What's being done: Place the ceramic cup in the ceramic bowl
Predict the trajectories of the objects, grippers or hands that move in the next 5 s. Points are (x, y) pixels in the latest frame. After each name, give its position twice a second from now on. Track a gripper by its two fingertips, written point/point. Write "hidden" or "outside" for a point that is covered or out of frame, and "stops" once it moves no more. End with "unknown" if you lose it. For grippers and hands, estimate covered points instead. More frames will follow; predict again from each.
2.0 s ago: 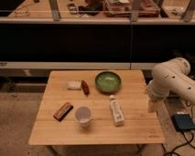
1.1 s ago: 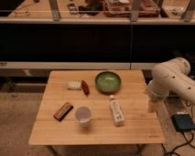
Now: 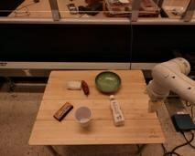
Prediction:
robot's right gripper: (149, 111)/(145, 93) (149, 111)/(145, 93) (140, 105)/(133, 87) (117, 97)/(106, 78) (117, 97)/(104, 80) (114, 103)/(98, 90) (115, 106)/(98, 97) (112, 107)/(94, 100) (106, 112)/(88, 109) (100, 120)/(82, 117) (99, 120)/(82, 116)

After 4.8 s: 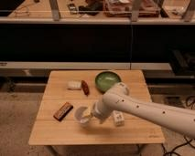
translucent white cup: (83, 116) (83, 116) (82, 115) (104, 104) (124, 87) (119, 78) (110, 73) (106, 73) (106, 72) (108, 73) (108, 77)
robot's right gripper: (99, 121)/(82, 117) (97, 119)/(83, 115) (90, 115)/(88, 114) (109, 107)/(108, 106) (132, 91)/(132, 90) (124, 85)/(124, 84) (115, 77)/(114, 76) (110, 77)/(109, 76) (111, 73)/(110, 72) (115, 76)/(112, 73) (118, 81)/(106, 72)

